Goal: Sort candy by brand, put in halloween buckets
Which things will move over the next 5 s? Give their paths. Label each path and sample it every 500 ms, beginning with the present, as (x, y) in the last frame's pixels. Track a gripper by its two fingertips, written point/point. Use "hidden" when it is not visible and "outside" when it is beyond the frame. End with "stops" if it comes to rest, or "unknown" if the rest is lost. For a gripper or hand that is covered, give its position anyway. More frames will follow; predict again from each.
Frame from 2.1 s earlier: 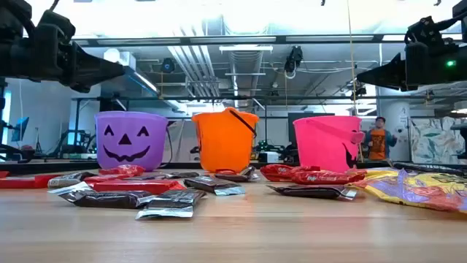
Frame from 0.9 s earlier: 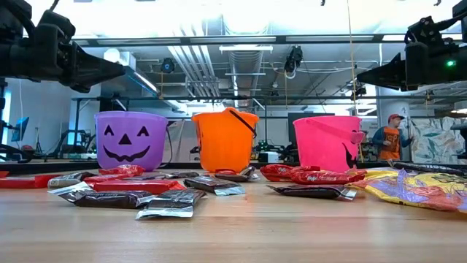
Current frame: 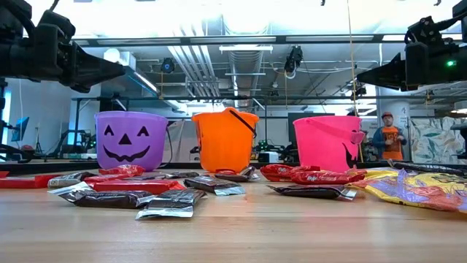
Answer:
brown chocolate bar: (71, 180) (71, 180) (71, 180) (71, 180) (71, 180) (71, 180) (71, 180) (69, 179) (70, 175) (124, 91) (145, 80)
robot's left gripper: (124, 72)/(122, 69) (124, 72)/(122, 69) (123, 51)/(122, 44) (128, 31)/(125, 23) (162, 43)/(161, 36) (103, 99)/(100, 94) (87, 159)/(94, 158) (73, 171)/(87, 176) (78, 182)/(82, 184) (122, 94)/(122, 94) (154, 78)/(154, 78)
robot's right gripper: (357, 88)/(358, 89) (357, 88)/(358, 89) (357, 64)/(356, 74) (351, 70)/(351, 79) (344, 78)/(345, 85) (361, 101)/(364, 107) (354, 104)/(357, 110) (353, 105)/(356, 110) (354, 105)/(356, 110) (342, 93)/(345, 97) (309, 58)/(314, 61)

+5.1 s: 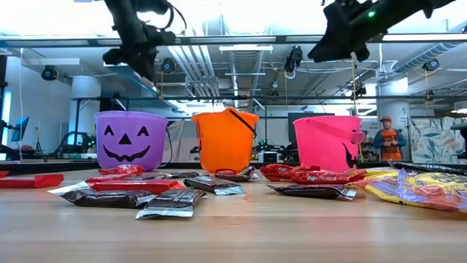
brown chocolate bar: (147, 83) (134, 107) hidden hidden hidden hidden hidden hidden hidden hidden hidden
yellow candy packet: hidden hidden hidden hidden hidden hidden (318, 172) (302, 111) (306, 87) hidden hidden
robot's left gripper: (152, 84)/(152, 84) (137, 105)/(137, 105) (129, 113)/(134, 115) (164, 49)/(162, 40) (169, 9)/outside (171, 21)/(170, 13) (174, 29)/(174, 21) (174, 29)/(174, 21) (171, 34)/(171, 24) (169, 36)/(171, 24) (157, 45)/(161, 33)
robot's right gripper: (307, 61)/(312, 64) (298, 51)/(303, 59) (296, 42)/(303, 49) (369, 21)/(381, 31) (314, 127)/(325, 131) (306, 177)/(324, 176) (317, 183)/(318, 183) (296, 105)/(297, 105) (314, 87)/(314, 87) (319, 104)/(322, 105) (316, 94)/(326, 97)

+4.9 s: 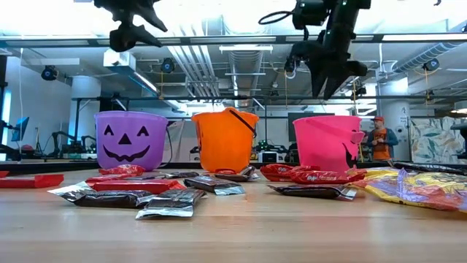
red KitKat bar: (122, 171) (122, 171) (122, 171) (128, 143) (139, 97) (150, 52) (172, 14) (188, 46) hidden hidden hidden
robot's left gripper: (161, 44)/(166, 31) (149, 63)/(156, 50) (117, 130)/(132, 131) (122, 163)/(136, 165) (117, 178)/(131, 180) (143, 84)/(144, 83) (174, 5)/(174, 5) (189, 53)/(189, 53) (212, 74)/(211, 73) (222, 88)/(222, 87) (223, 102)/(224, 98)
robot's right gripper: (316, 97)/(326, 100) (308, 89)/(318, 94) (305, 88)/(314, 92) (306, 88)/(315, 93) (306, 88)/(315, 93) (303, 87)/(310, 92) (262, 65)/(268, 75) (255, 70)/(262, 77) (258, 71)/(264, 78) (272, 66)/(279, 73) (285, 69)/(292, 77)

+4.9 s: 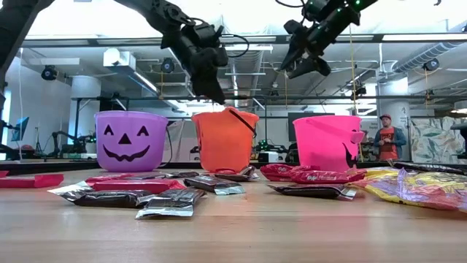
yellow candy packet: (372, 174) (372, 174) (372, 174) (371, 173) (370, 172) (353, 126) (324, 80) (326, 105) hidden hidden hidden
robot's left gripper: (223, 101)/(224, 98) (231, 70)/(233, 62) (241, 1)/outside outside outside outside (175, 6)/outside (175, 34)/(177, 21) (163, 5)/outside (189, 6)/outside outside
robot's right gripper: (282, 70)/(289, 78) (307, 57)/(315, 69) (372, 90)/(373, 102) (367, 155)/(367, 161) (365, 187)/(364, 188) (351, 134)/(351, 135) (312, 68)/(312, 68) (323, 108)/(327, 108) (310, 90)/(319, 96) (286, 71)/(289, 81) (285, 174)/(292, 171)

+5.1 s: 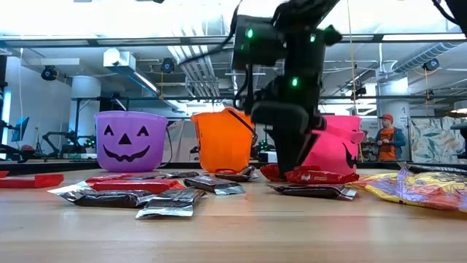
red KitKat bar: (289, 172) (283, 123) (240, 57) (221, 60) (231, 76) (237, 89) (235, 96) (231, 102) hidden hidden hidden
robot's left gripper: outside outside (151, 54)/(152, 49) (140, 48)/(148, 41) (140, 53)/(149, 47) (139, 66)/(149, 61) (137, 70)/(146, 65) (133, 72)/(139, 65) (117, 79)/(123, 69) (114, 142)/(131, 135) (100, 170)/(119, 169)
robot's right gripper: (287, 181)/(294, 177) (281, 141)/(281, 141) (225, 38)/(225, 39) (218, 59)/(218, 60) (228, 78)/(228, 78) (234, 90)/(234, 91) (230, 99)/(232, 103) (231, 97)/(233, 104) (231, 67)/(236, 78) (252, 35)/(256, 46) (260, 42)/(263, 53)

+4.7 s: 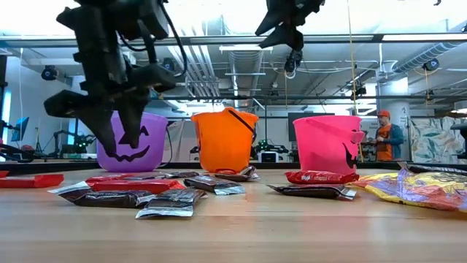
red KitKat bar: (28, 181) (28, 181) (28, 181) (28, 181) (28, 181) (28, 181) (28, 181) (28, 181) (30, 181) (46, 161) (116, 85)
robot's left gripper: (116, 154)/(134, 149) (99, 171)/(122, 169) (105, 185)/(128, 185) (110, 186)/(122, 186) (121, 167)/(130, 166) (73, 132)/(75, 130) (43, 145)/(17, 146) (17, 187)/outside (15, 195)/(2, 198) (40, 165)/(36, 164) (118, 79)/(118, 76)
robot's right gripper: (257, 36)/(261, 48) (261, 46)/(264, 57) (258, 44)/(261, 55) (257, 44)/(260, 54) (257, 44)/(260, 55) (263, 50)/(266, 60) (262, 50)/(265, 60) (262, 50)/(265, 60) (260, 49)/(263, 59) (260, 49)/(263, 59) (241, 41)/(242, 57)

